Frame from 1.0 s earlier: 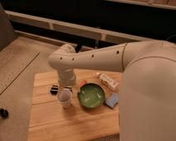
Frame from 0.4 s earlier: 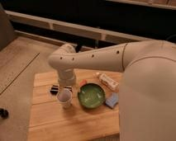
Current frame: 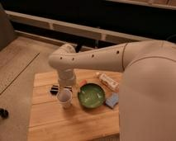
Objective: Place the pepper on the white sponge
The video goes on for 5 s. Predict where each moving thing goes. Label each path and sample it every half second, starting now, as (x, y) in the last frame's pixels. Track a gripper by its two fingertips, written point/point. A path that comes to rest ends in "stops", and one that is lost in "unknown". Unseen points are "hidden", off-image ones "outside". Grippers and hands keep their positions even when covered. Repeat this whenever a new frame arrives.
robot's right gripper: (61, 93)/(78, 91) (61, 93)/(78, 91) (61, 84)/(77, 83) (70, 76)/(86, 77) (72, 73)/(87, 74) (79, 74)/(93, 74) (80, 76)/(94, 76) (80, 71)/(94, 70) (77, 74)/(90, 74) (76, 79)/(88, 80) (72, 83)/(84, 83)

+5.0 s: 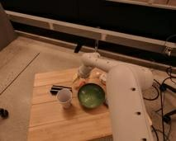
red-orange pepper: (82, 85) (79, 86) (80, 86) (84, 81) (91, 74) (103, 79) (112, 91) (114, 96) (115, 99) (112, 98) (111, 99)
robot's right gripper: (72, 83)/(84, 83) (74, 85)/(83, 85) (79, 85)/(80, 85) (82, 78)/(83, 78) (90, 68)/(90, 68) (103, 71)/(104, 71) (115, 86)/(116, 86) (111, 87)/(112, 87) (117, 92)/(118, 92) (115, 92)/(116, 93) (112, 92)/(114, 93)

